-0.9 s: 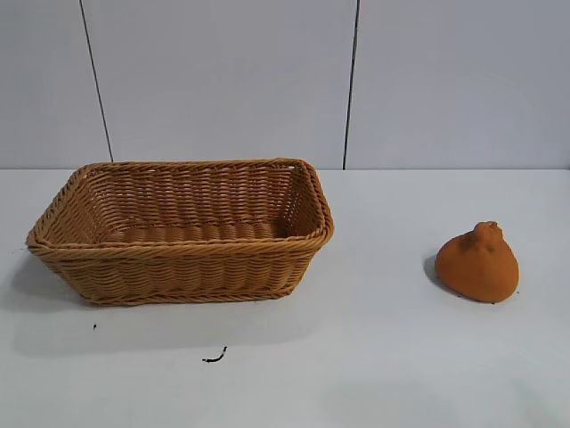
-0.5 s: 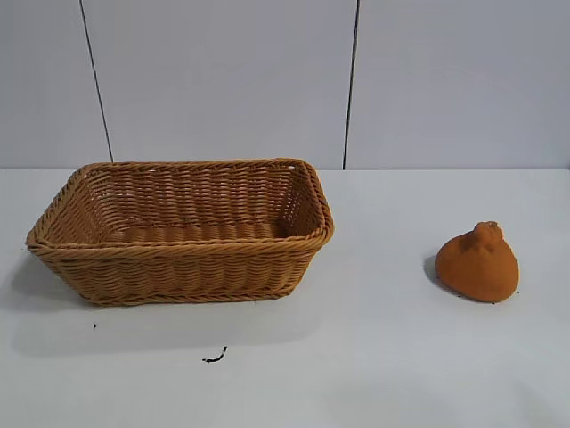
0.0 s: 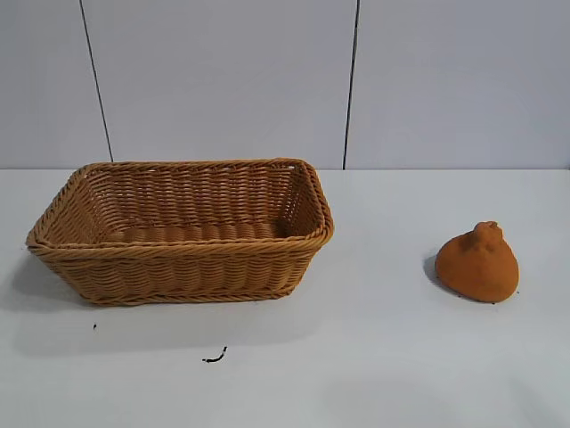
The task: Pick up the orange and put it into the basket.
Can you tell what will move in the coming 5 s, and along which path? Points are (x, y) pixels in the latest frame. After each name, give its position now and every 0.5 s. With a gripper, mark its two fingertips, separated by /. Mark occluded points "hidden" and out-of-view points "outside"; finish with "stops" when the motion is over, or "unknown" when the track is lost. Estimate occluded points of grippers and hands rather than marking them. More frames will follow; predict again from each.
orange with a knobby top: (477, 263) (477, 263) (477, 263) (477, 263) (477, 263) (480, 261) (470, 158) (383, 107) (270, 139) (217, 208) (219, 228)
black robot gripper: outside outside (525, 103)/(568, 109) (467, 217)/(555, 224) (453, 251)/(531, 258) (480, 255)/(510, 248) (476, 150)/(500, 141) (389, 98)/(413, 90) (274, 131)/(295, 123) (211, 177)/(246, 170) (198, 140)/(271, 133)

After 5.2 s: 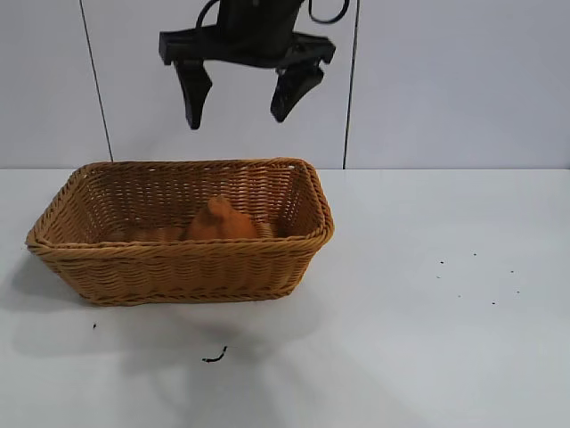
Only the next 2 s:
black robot gripper: (194, 128)/(279, 121) (319, 89)/(399, 86) (423, 99)/(492, 102) (486, 130)/(538, 134) (528, 151)/(568, 156)

